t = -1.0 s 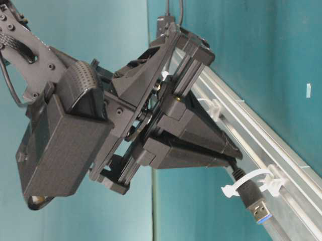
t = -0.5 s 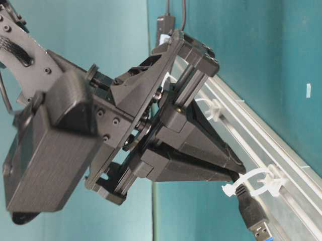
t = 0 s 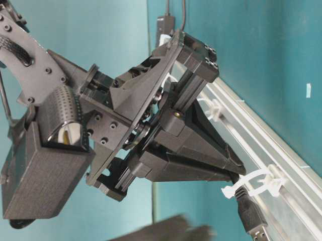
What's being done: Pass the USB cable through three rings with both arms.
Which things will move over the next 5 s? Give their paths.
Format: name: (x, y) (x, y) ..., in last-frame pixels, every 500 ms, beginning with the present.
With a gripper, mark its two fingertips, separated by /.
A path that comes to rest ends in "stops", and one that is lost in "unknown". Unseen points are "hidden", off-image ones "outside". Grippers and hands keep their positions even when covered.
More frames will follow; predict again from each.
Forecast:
black USB cable: (204, 126) (204, 126) (204, 126) (204, 126) (204, 127) (204, 127) (203, 126) (206, 123) (208, 123) stops
left gripper: (245, 173)/(234, 179) (245, 173)/(234, 179) (246, 170)/(233, 178) (251, 162)/(231, 178) (256, 155)/(228, 177) (243, 144)/(211, 168) (202, 128)/(170, 146) (157, 123)/(134, 129) (134, 123)/(121, 122) (130, 126)/(124, 123) (110, 124)/(109, 119)
right gripper: (211, 231)/(185, 219) (245, 220)/(232, 208) (259, 204)/(249, 196) (265, 210)/(255, 204) (272, 217)/(261, 211) (276, 220)/(265, 216) outside outside outside outside outside

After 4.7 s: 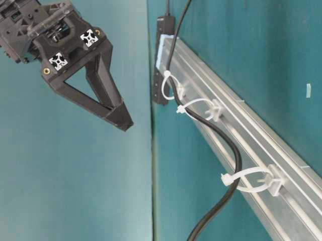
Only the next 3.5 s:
black USB cable: (209, 125) (212, 124) (214, 123) stops
left gripper: (129, 128)/(126, 124) (96, 121)/(97, 116) (63, 115)/(69, 109) (43, 111)/(52, 104) outside outside outside outside

